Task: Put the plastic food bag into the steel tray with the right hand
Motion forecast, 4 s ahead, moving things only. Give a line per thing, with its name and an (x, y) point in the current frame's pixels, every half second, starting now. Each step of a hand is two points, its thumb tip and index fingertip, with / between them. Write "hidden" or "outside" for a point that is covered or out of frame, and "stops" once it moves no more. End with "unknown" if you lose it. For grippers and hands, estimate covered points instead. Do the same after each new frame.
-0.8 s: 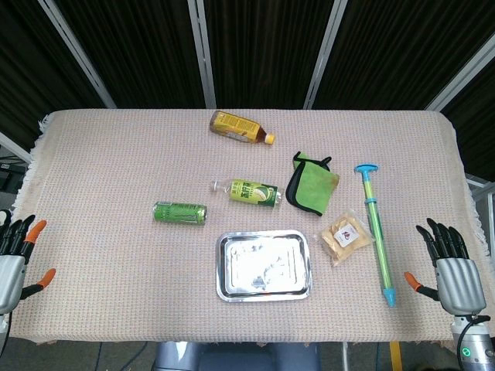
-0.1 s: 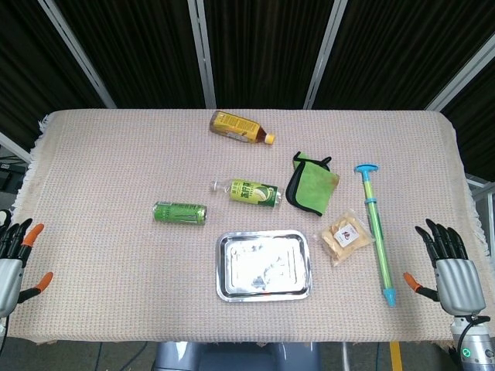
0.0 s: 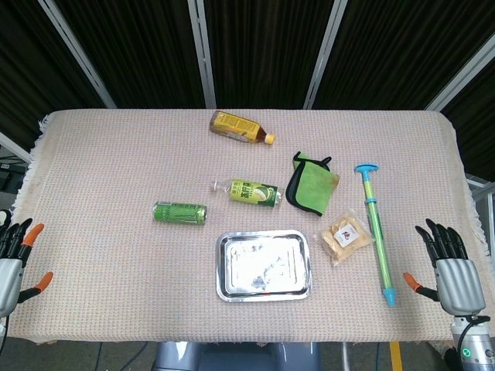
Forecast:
clear plastic food bag: (345, 237) (345, 237) (345, 237) (345, 237) (344, 238) (343, 240) (333, 246) (293, 262) (258, 266)
right robot hand: (405, 274)/(415, 226) (391, 271)/(399, 218) (355, 268)/(346, 216) (341, 262)/(324, 213) (340, 261)/(322, 215) (337, 263)/(323, 225) (329, 264)/(318, 232) (297, 277)/(280, 246) (271, 280)/(247, 244)

